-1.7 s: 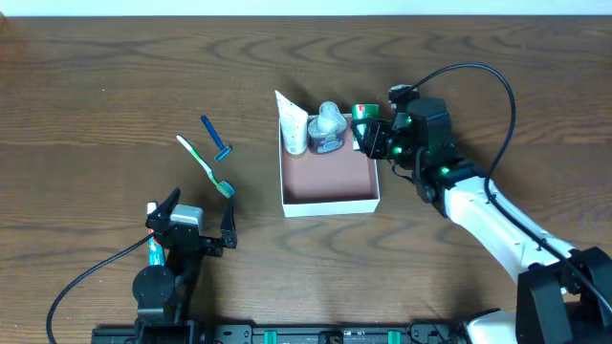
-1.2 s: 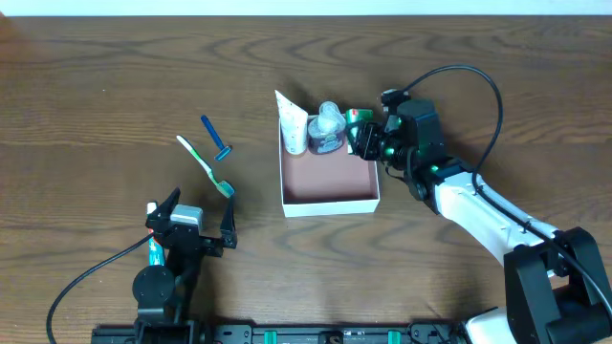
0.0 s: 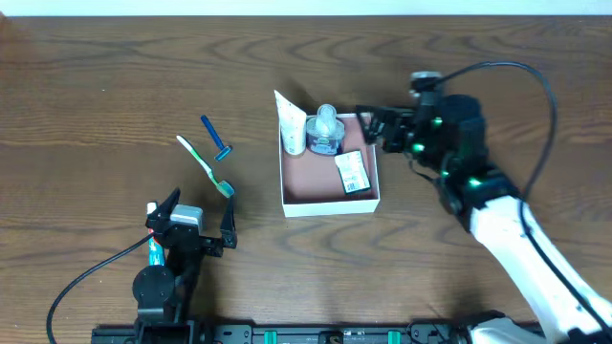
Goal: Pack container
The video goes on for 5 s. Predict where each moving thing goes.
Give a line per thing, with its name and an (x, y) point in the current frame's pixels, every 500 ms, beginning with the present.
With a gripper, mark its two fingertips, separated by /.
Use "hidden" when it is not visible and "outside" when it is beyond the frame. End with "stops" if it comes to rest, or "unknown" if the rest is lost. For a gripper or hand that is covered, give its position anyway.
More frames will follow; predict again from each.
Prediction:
green and white toothbrush: (206, 167) (206, 167) (206, 167) (206, 167) (206, 167) (206, 167) (206, 167) (200, 170) (198, 162) (260, 162) (337, 165)
robot's left gripper: (181, 189)/(231, 198) (181, 189)/(231, 198) (181, 189)/(231, 198) (178, 206)/(225, 203) (175, 187)/(221, 177) (192, 182)/(227, 170) (189, 188)/(218, 175) (194, 185)/(202, 181) (197, 189)/(198, 189) (250, 127)/(251, 128) (317, 170)/(317, 171)
robot's right gripper: (361, 106)/(399, 109) (464, 114)/(502, 139) (494, 145)/(526, 180) stops

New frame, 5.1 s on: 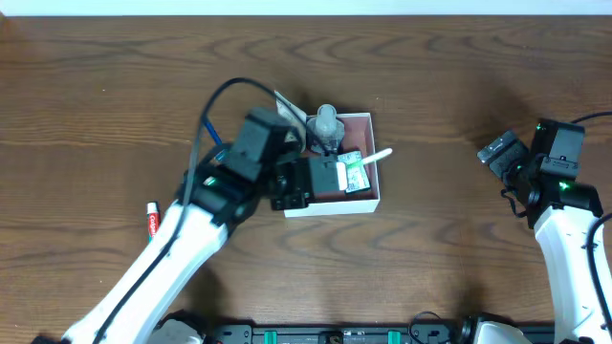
green and white toothbrush: (352, 165) (346, 176) (322, 187) stops
blue razor: (216, 139) (216, 139) (216, 139) hidden hidden (216, 139) (216, 139) hidden (212, 142) (208, 91) hidden
robot's left gripper: (322, 172)/(322, 173) (320, 167)/(321, 178) (319, 152)/(320, 180) (286, 108)/(307, 138) (159, 100)/(198, 93) (191, 125)/(231, 113) (193, 140)/(231, 125) (202, 148)/(221, 140) (212, 148)/(213, 148) (206, 95)/(207, 95) (291, 126)/(292, 127)

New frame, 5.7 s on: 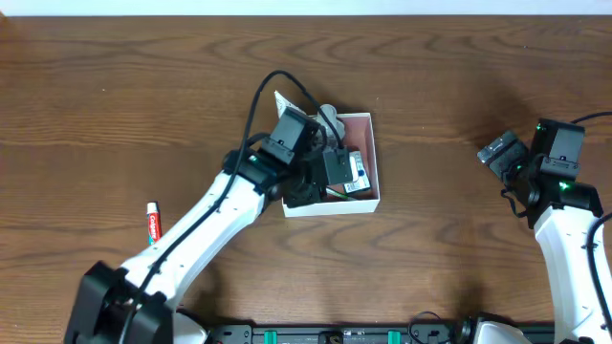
red and teal toothpaste tube: (156, 238) (156, 238) (156, 238) (156, 238) (156, 238) (156, 238) (172, 218) (206, 148) (263, 122) (317, 150) hidden
robot's left gripper: (324, 175)/(325, 181) (349, 156)/(350, 207) (218, 155)/(268, 185) (135, 212)/(185, 194) (147, 236)/(189, 213) (146, 258)/(183, 231) (170, 236)/(176, 232) (219, 152)/(220, 152) (269, 126)/(270, 127) (317, 155)/(318, 156) (322, 174)/(322, 175)

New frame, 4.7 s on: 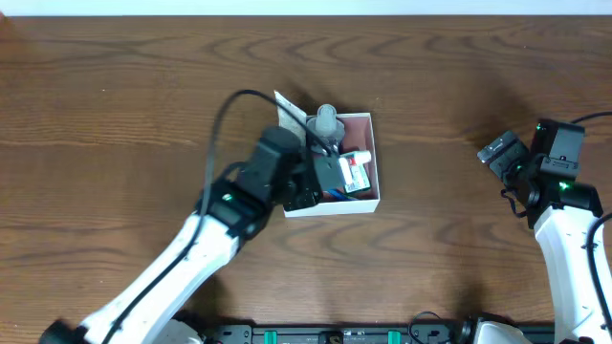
red and teal toothpaste tube: (335, 163) hidden hidden (318, 199) stops
robot's left gripper: (323, 166)/(324, 167) (321, 156)/(319, 186) (340, 145)/(341, 193) (194, 134)/(258, 148) (130, 126)/(194, 121) (177, 110)/(230, 121) (142, 125)/(199, 125) (140, 159)/(198, 159) (162, 178)/(216, 182) (168, 190)/(220, 194) (171, 190)/(222, 195)

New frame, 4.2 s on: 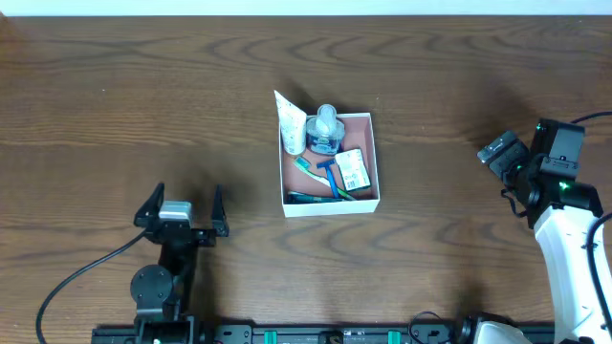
robot's right gripper: (494, 146)/(526, 181) (494, 146)/(526, 181) (494, 146)/(526, 181) (494, 146)/(526, 181) (508, 154)/(544, 188) (481, 174)/(519, 190) (460, 185)/(506, 193) (452, 190)/(504, 193) stops

